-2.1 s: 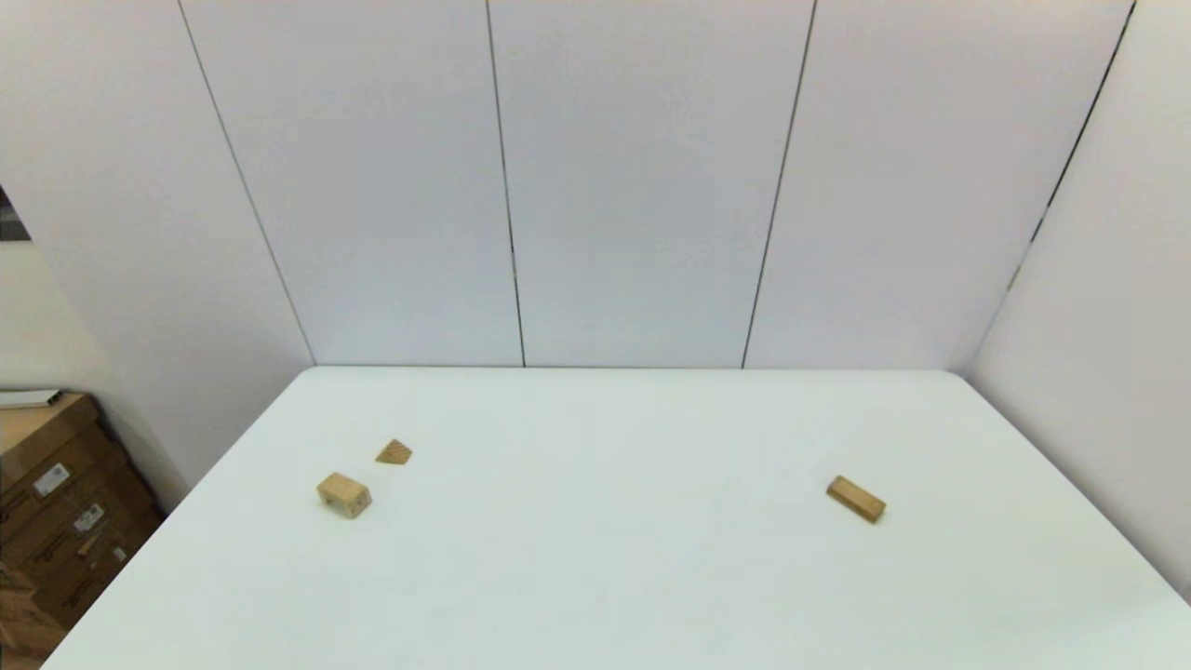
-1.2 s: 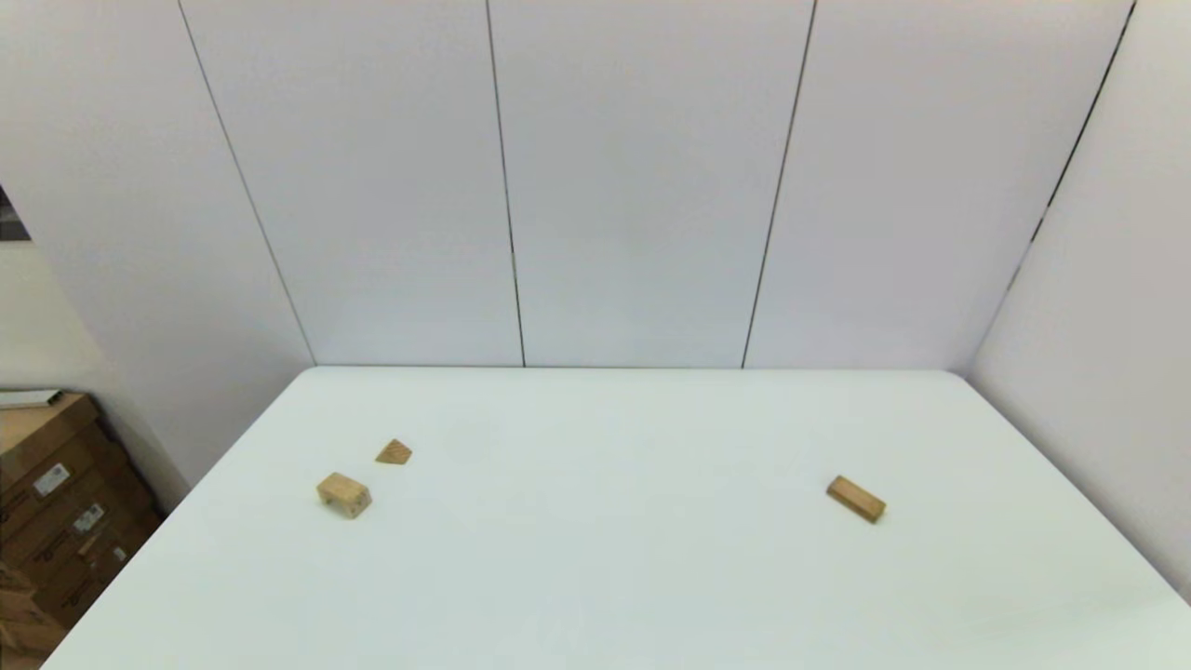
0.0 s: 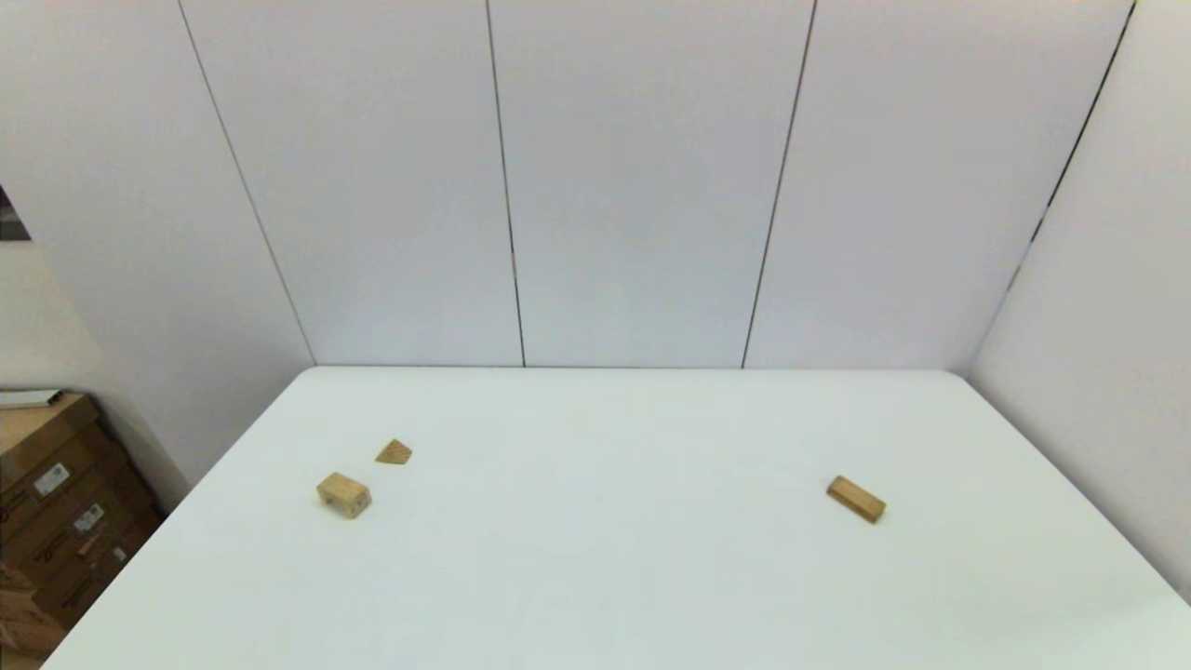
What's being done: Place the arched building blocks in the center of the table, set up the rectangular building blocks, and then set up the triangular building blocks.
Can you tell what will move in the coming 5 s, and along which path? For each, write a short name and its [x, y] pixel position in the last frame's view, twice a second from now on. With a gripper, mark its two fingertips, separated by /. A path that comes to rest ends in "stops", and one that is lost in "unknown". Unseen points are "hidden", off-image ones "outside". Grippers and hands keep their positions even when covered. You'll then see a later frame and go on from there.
arched wooden block: [344, 495] [344, 495] [344, 495] [344, 495] [344, 495] [344, 495] [344, 495] [344, 495] [341, 499] [327, 494] [322, 476]
robot's left gripper: outside outside/[85, 568] [91, 451]/[212, 450] [201, 462]/[295, 435] [284, 485]/[356, 435] [286, 515]/[358, 466] [290, 521]/[359, 472] [290, 525]/[359, 475] [308, 510]/[345, 483] [317, 511]/[334, 499] [315, 476]/[334, 468]

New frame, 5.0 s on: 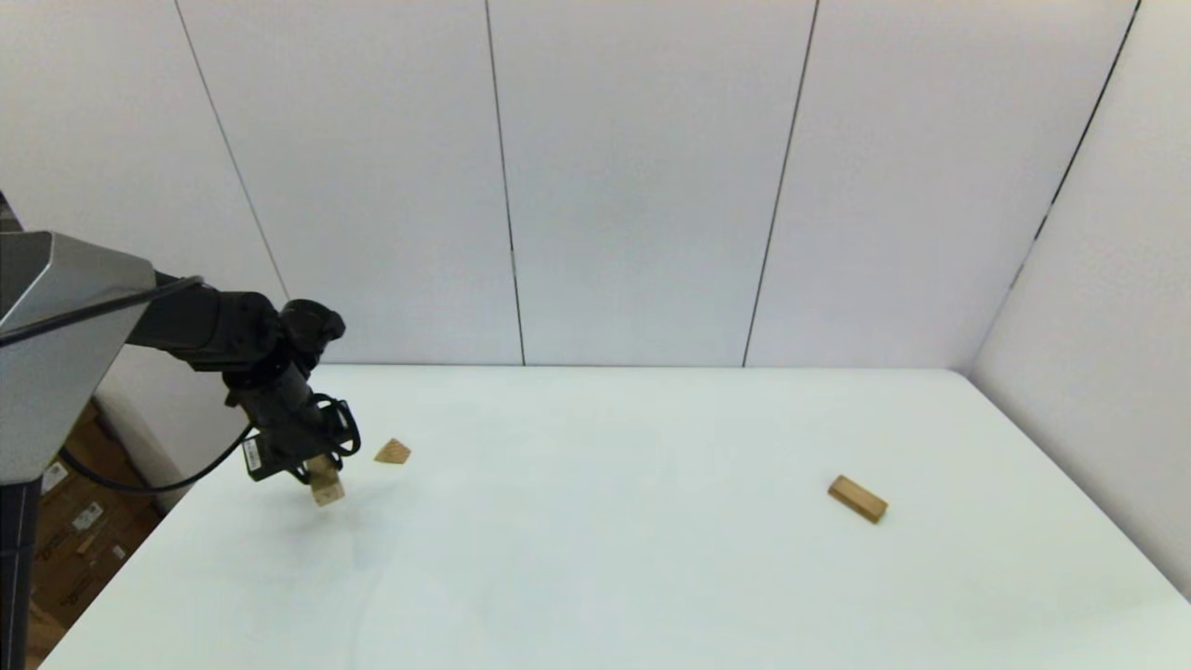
arched wooden block: [322, 476] [384, 461] [475, 477] [556, 486] [571, 495] [603, 517] [635, 543] hidden hidden hidden hidden
robot's left gripper: [315, 476]/[334, 468] [376, 450]/[395, 446] [469, 461]/[489, 462] [558, 469]/[577, 475] [573, 475]/[584, 492] [605, 499]/[607, 520] [640, 528]/[642, 550] [640, 548]/[642, 570] [634, 550]/[636, 572] stops

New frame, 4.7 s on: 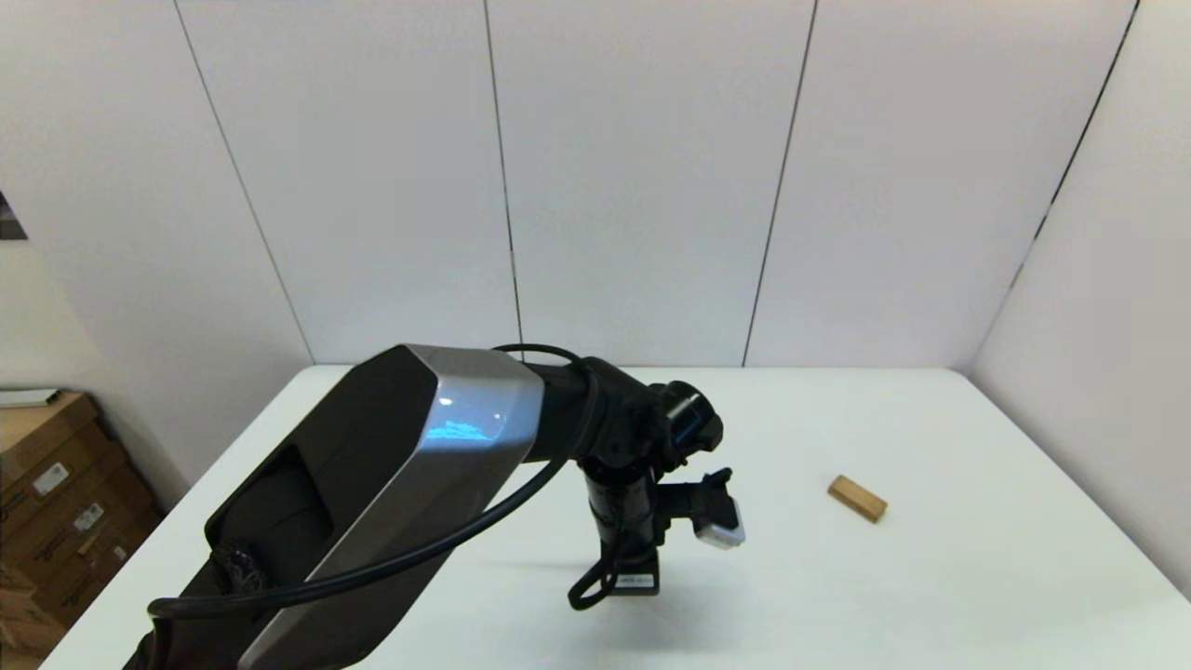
robot's left gripper: [632, 552]/[633, 574] [632, 557]/[633, 579] [632, 561]/[633, 582] [633, 542]/[638, 604] [623, 470]/[639, 547] [508, 315]/[549, 393] [162, 278]/[238, 381] outside outside outside outside

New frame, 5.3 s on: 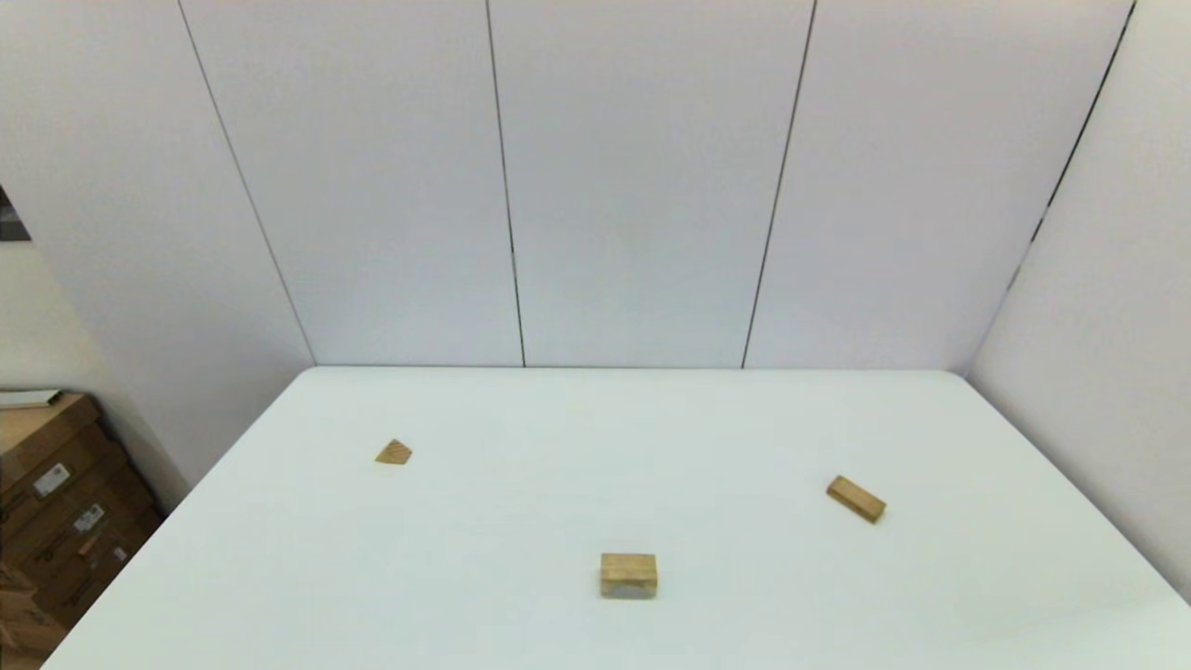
robot's right gripper: outside outside outside outside outside outside outside outside outside [1174, 569]/outside [1000, 445]/[1104, 412]

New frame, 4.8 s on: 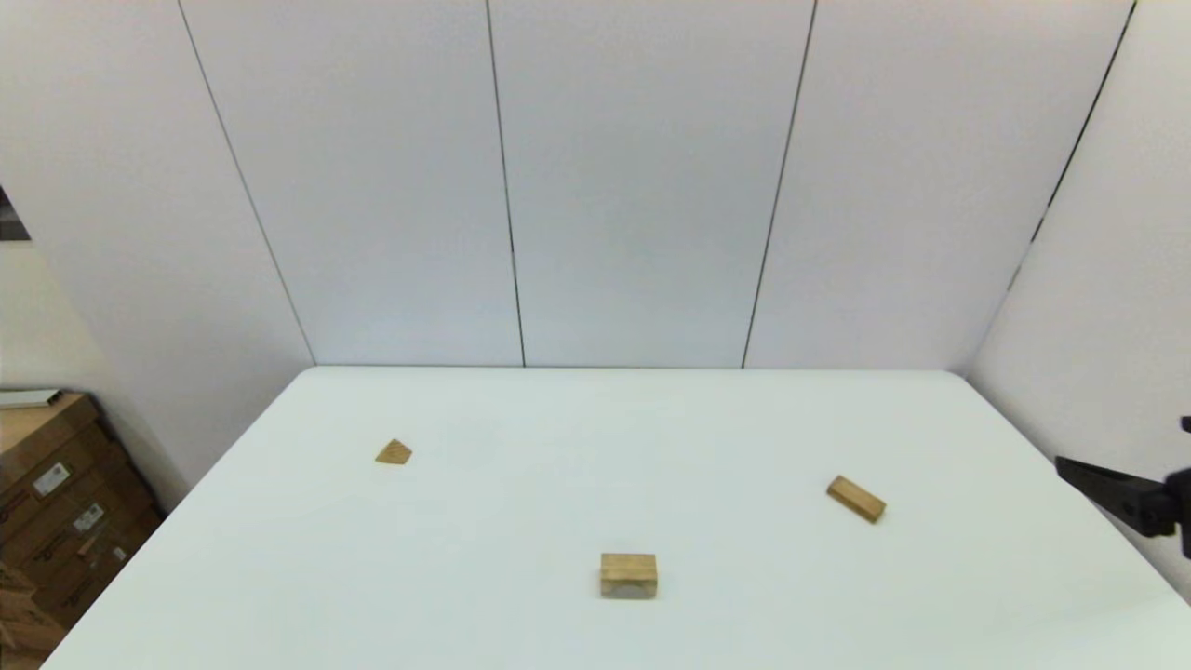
rectangular wooden block: [856, 499] [856, 499] [856, 499] [856, 499] [856, 499] [856, 499] [858, 496] [860, 492] [879, 480] [887, 479] [808, 497]
robot's right gripper: [1069, 465]/outside [946, 484]/[1019, 438] [900, 538]/[933, 476] [868, 517]/[892, 460] [844, 508]/[869, 457] [842, 513]/[867, 464] [846, 510]/[865, 473] [854, 496]/[860, 486] [867, 483]/[873, 472] [900, 475]/[904, 460] [803, 499]/[802, 478]

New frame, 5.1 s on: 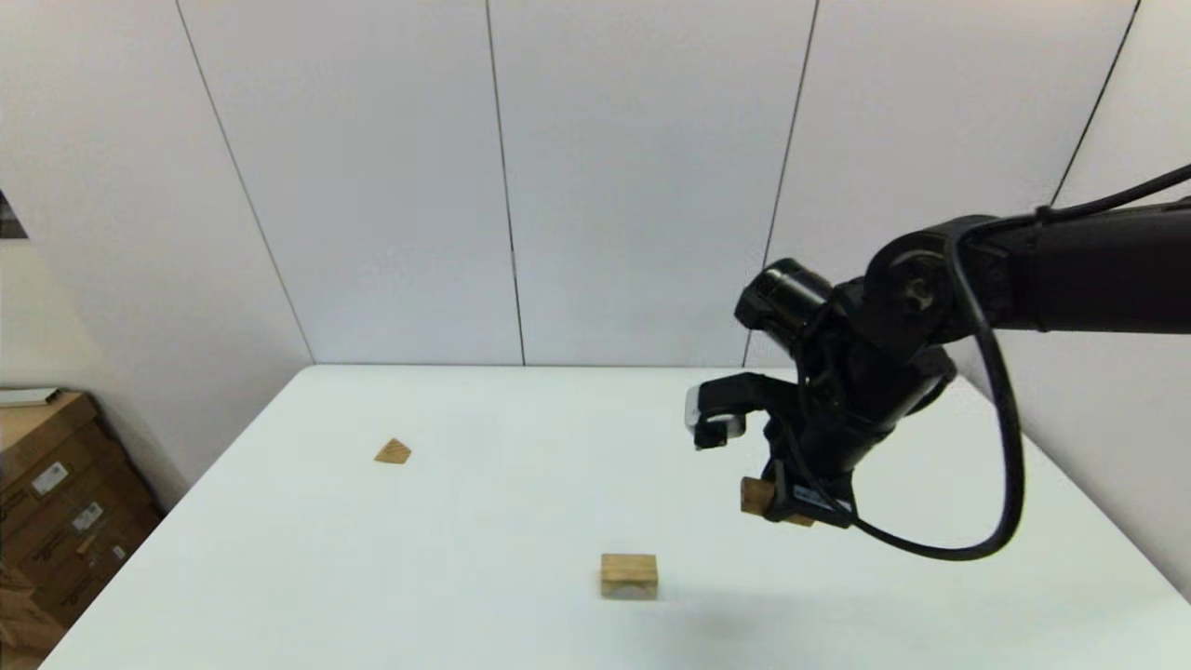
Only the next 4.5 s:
rectangular wooden block: [778, 502] [706, 518] [660, 537] [629, 555] stops
robot's right gripper: [775, 507]/[775, 486] [699, 525]/[698, 505] [655, 543]/[653, 522] [619, 559]/[617, 538] [623, 571]/[621, 550] stops

